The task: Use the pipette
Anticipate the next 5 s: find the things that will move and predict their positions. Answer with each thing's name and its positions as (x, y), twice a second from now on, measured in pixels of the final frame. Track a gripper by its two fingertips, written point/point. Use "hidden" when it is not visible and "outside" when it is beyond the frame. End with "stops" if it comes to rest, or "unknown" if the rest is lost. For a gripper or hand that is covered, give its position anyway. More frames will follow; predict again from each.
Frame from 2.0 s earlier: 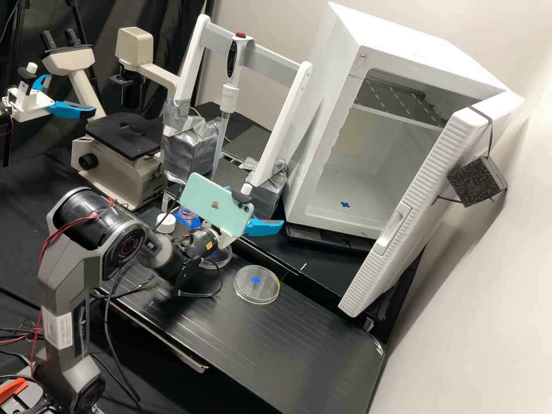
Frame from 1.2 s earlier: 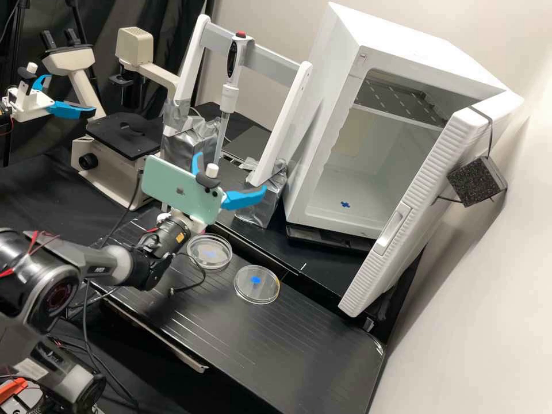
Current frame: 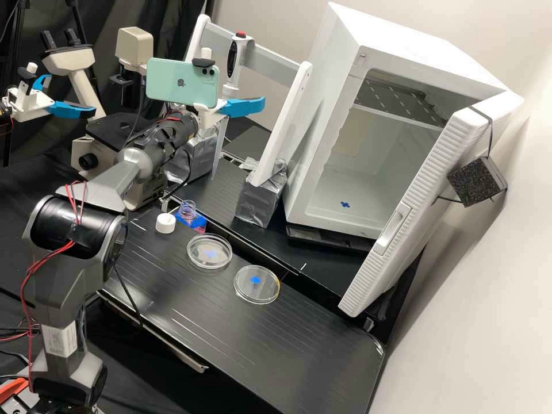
white pipette with red button: (228, 102) (228, 102) (228, 102) (228, 102) (228, 102) (229, 101) (227, 100) (232, 90) (237, 89) (228, 105) (221, 122)
robot's right gripper: (259, 100)/(202, 87) (250, 89)/(231, 84) (248, 92)/(229, 88) (246, 91)/(227, 87) (245, 92)/(226, 88) (244, 92)/(225, 88) (242, 91)/(223, 87) (241, 85)/(221, 79) (256, 79)/(237, 70) (246, 99)/(226, 89) (235, 117)/(215, 106)

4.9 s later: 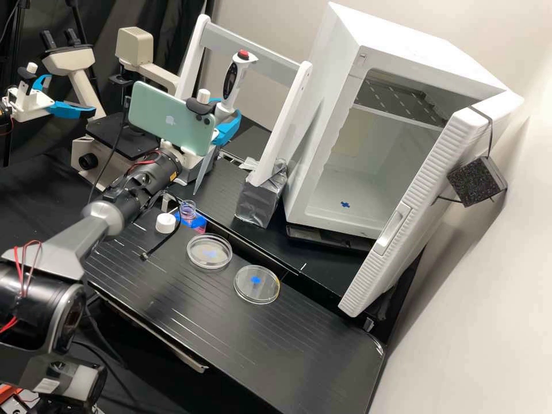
white pipette with red button: (221, 120) (220, 132) (219, 144) (212, 147) (203, 142) (201, 151) (193, 165) (194, 170) (199, 151) (204, 132) (213, 148)
robot's right gripper: (238, 114)/(218, 103) (233, 124)/(214, 113) (235, 135)/(216, 124) (232, 144)/(214, 131) (219, 135)/(200, 123) (218, 143)/(200, 132) (206, 160)/(188, 152) (207, 167)/(189, 159) (214, 149)/(195, 139) (219, 121)/(199, 109) (240, 147)/(218, 131)

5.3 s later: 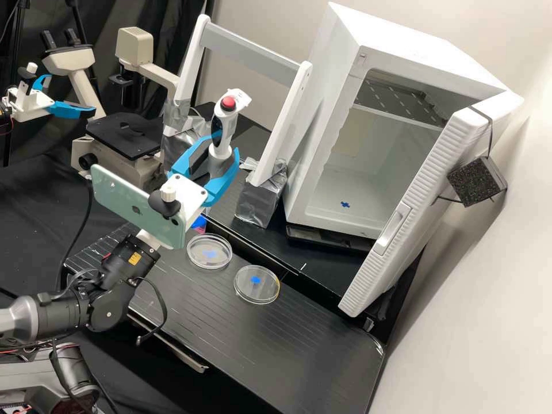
white pipette with red button: (218, 162) (213, 166) (210, 166) (206, 150) (212, 112) (221, 71) (224, 86) (227, 92) (229, 96) (226, 98) (224, 99)
robot's right gripper: (237, 158)/(214, 143) (231, 167)/(207, 156) (228, 165)/(204, 154) (224, 156)/(200, 144) (240, 93)/(215, 84) (236, 68)/(213, 62) (240, 77)/(219, 72) (246, 85)/(225, 79) (248, 84)/(227, 78) (244, 90)/(223, 83) (261, 97)/(201, 81)

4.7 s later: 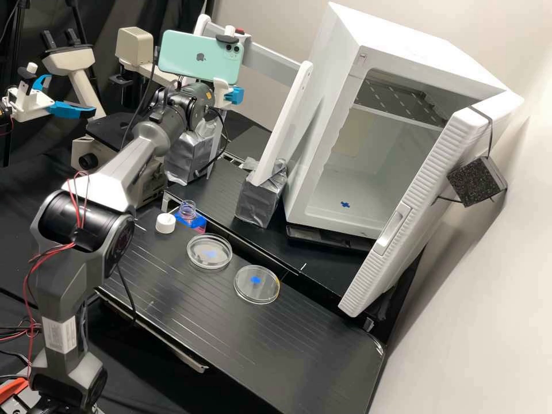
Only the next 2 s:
robot's right gripper: (242, 90)/(222, 85) (261, 98)/(202, 81) (259, 102)/(201, 84) (279, 112)/(218, 80) (265, 156)/(204, 121)

